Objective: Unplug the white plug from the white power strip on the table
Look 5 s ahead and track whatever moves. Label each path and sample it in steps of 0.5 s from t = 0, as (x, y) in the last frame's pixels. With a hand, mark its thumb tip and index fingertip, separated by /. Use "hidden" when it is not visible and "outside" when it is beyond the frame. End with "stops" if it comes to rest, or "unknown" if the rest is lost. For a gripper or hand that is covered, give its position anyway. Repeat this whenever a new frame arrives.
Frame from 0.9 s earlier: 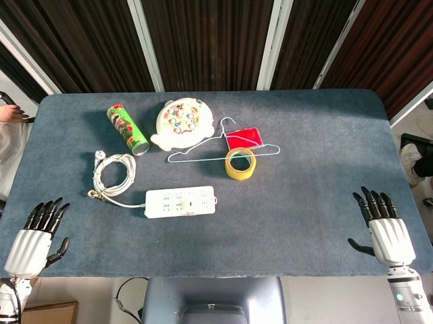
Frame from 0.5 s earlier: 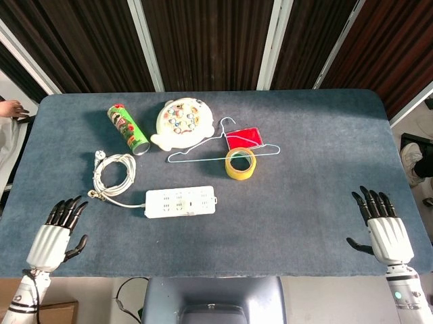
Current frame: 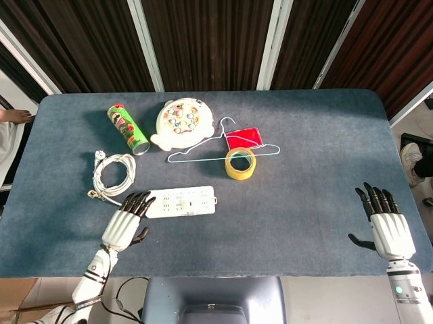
white plug: (191, 204) (191, 204) (191, 204) hidden hidden hidden hidden hidden hidden (171, 205) (129, 208)
left hand: (147, 228)/(156, 198) (173, 221)/(183, 191) (185, 217)/(195, 188) (194, 216)/(204, 188) (196, 213)/(203, 189) (196, 214)/(202, 196) (196, 214)/(202, 196) (197, 215)/(203, 197) (195, 213)/(201, 193) (181, 208)/(184, 186) (136, 214)/(135, 189)
right hand: (349, 234)/(356, 188) (350, 233)/(358, 186) (352, 233)/(360, 187) (354, 234)/(363, 187) (354, 234)/(363, 187) (308, 221)/(301, 186) (256, 221)/(239, 201) (232, 224)/(212, 208) (229, 227)/(207, 209) (240, 221)/(220, 200) (266, 211)/(249, 187)

